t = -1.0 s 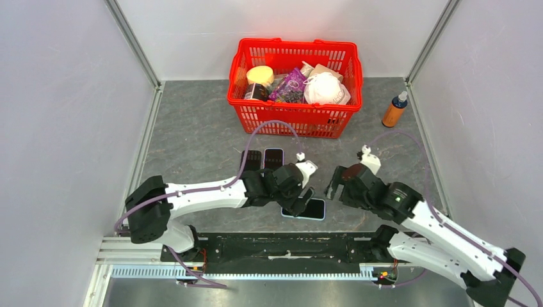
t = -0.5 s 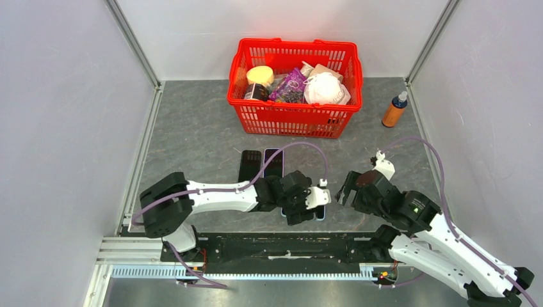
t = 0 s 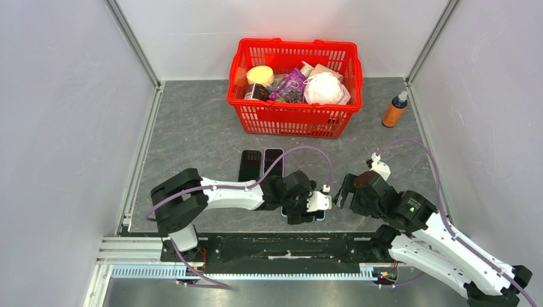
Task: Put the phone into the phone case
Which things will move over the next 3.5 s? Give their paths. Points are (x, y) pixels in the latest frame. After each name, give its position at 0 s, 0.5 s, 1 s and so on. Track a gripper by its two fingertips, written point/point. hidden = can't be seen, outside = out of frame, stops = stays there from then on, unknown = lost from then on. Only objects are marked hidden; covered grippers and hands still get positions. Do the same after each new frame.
phone in light blue case: (304, 209) (304, 208) (303, 202) (298, 185) (298, 170) stops
robot's left gripper: (305, 198)/(305, 220) (306, 197)/(305, 219) (306, 195)/(310, 214) (297, 182)/(311, 195) (293, 166)/(312, 168) (288, 168)/(306, 167) (292, 164)/(311, 163) (286, 164)/(307, 164)

